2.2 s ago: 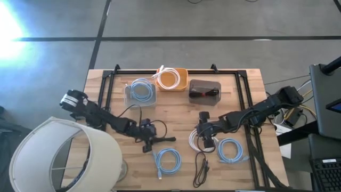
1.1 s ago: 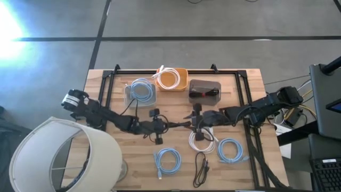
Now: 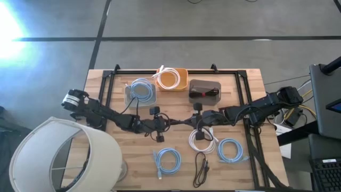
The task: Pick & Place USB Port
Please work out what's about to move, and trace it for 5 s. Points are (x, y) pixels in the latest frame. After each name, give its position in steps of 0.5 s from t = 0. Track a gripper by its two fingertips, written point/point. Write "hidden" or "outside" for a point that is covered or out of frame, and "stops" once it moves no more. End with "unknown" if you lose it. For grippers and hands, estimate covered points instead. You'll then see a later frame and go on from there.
black bundled cable: (179, 122) (188, 112) (197, 102) (202, 96) stops
robot's right gripper: (185, 123)/(185, 122) (189, 121)/(189, 120) (210, 98)/(210, 97) (208, 98)/(208, 97) (207, 99)/(207, 96) (209, 94)/(210, 89) (203, 113)/(203, 108) (208, 149)/(205, 144) (205, 165)/(202, 162) (202, 167)/(199, 164) (201, 165)/(201, 165)

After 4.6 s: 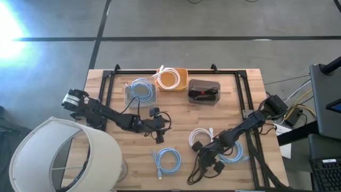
black looped cable: (199, 169) (198, 166) (200, 140) (207, 99) (206, 97) (204, 96) stops
blue coiled cable: (168, 161) (168, 161) (168, 161) (168, 161) (168, 161) (168, 161) (168, 161) (168, 161) (168, 160) (167, 157) (167, 146)
robot's left gripper: (170, 122)/(172, 128) (170, 122)/(172, 128) (170, 122)/(172, 128) (171, 122)/(172, 128) (170, 122)/(172, 128) (170, 122)/(172, 128) (170, 122)/(172, 128) (172, 133)/(172, 139) (175, 147)/(174, 153) (171, 146)/(171, 151) (173, 136)/(173, 136)
robot's right gripper: (202, 166)/(199, 164) (202, 164)/(202, 164) (206, 137)/(206, 137) (210, 98)/(210, 98) (211, 92)/(211, 92) (209, 92)/(208, 91) (208, 93)/(208, 90) (204, 100)/(204, 97) (202, 103)/(203, 100) (202, 103)/(203, 100) (201, 106)/(202, 103)

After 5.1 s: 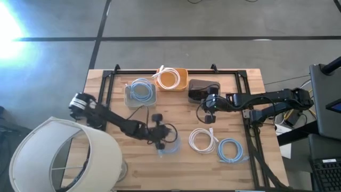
blue coiled cable: (168, 142) (157, 105) (146, 86) (142, 88) (141, 91) (142, 92) (144, 93) stops
blue coiled cable: (231, 151) (231, 151) (231, 151) (231, 151) (231, 151) (231, 151) (231, 151) (231, 151) (230, 150) (225, 145) (210, 134)
robot's left gripper: (172, 131)/(172, 131) (152, 95)/(152, 95) (138, 78)/(138, 78) (132, 82)/(133, 82) (132, 84)/(136, 86) (136, 88)/(141, 90) (138, 86)/(143, 89) (140, 86)/(145, 89) (142, 88)/(146, 91) (149, 90)/(153, 93) (161, 96)/(163, 99)
robot's right gripper: (201, 106)/(202, 103) (200, 105)/(200, 103) (200, 105)/(200, 103) (199, 105)/(199, 103) (198, 111)/(198, 107) (209, 127)/(208, 122) (220, 138)/(220, 133) (228, 142)/(228, 137) (226, 142)/(225, 139) (227, 135)/(227, 134) (203, 113)/(203, 113)

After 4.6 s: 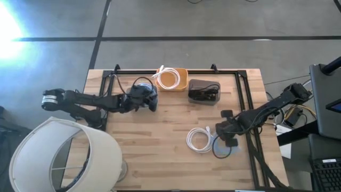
blue coiled cable: (224, 143) (206, 132) (188, 121) (173, 111) (175, 110) (175, 110) (175, 110) (174, 109) (174, 107) (173, 105) (168, 99)
robot's left gripper: (152, 91)/(156, 94) (161, 96)/(164, 100) (167, 102)/(168, 106) (169, 106)/(171, 110) (169, 104)/(171, 108) (168, 105)/(170, 109) (169, 106)/(171, 110) (169, 107)/(170, 108) (169, 106)/(169, 107) (168, 105)/(168, 105) (164, 98)/(164, 98)
robot's right gripper: (223, 131)/(223, 130) (198, 113)/(198, 112) (181, 104)/(181, 104) (176, 102)/(176, 102) (178, 103)/(178, 103) (178, 103)/(178, 103) (176, 104)/(176, 103) (175, 103)/(175, 103) (175, 106)/(176, 104) (178, 108)/(178, 103) (194, 104)/(195, 99)

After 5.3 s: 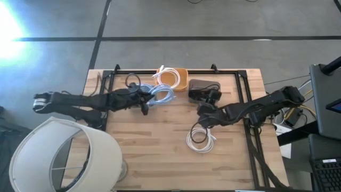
blue coiled cable: (160, 94) (143, 97) stops
white coiled cable: (200, 140) (200, 140) (200, 140) (200, 140) (200, 140) (200, 140) (201, 140) (201, 137) (187, 116) (176, 97) (174, 86)
robot's left gripper: (154, 93)/(154, 94) (135, 92)/(136, 92) (138, 98)/(139, 98) (139, 95)/(140, 96) (136, 97)/(137, 99) (132, 89)/(136, 92) (132, 85)/(137, 89) (133, 87)/(138, 91) stops
robot's right gripper: (199, 102)/(201, 98) (201, 104)/(202, 100) (200, 104)/(201, 101) (199, 105)/(201, 101) (199, 106)/(200, 102) (197, 125)/(197, 119) (200, 135)/(200, 129) (199, 129)/(199, 127) (190, 116)/(190, 115) (175, 78)/(175, 77) (176, 65)/(176, 65)

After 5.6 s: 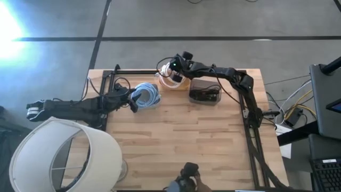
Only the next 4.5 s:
robot's right gripper: (179, 65)/(179, 64) (174, 73)/(175, 70) (174, 88)/(174, 85) (169, 90)/(169, 86) (171, 90)/(171, 87) (172, 87)/(172, 87) (170, 85)/(170, 85) stops

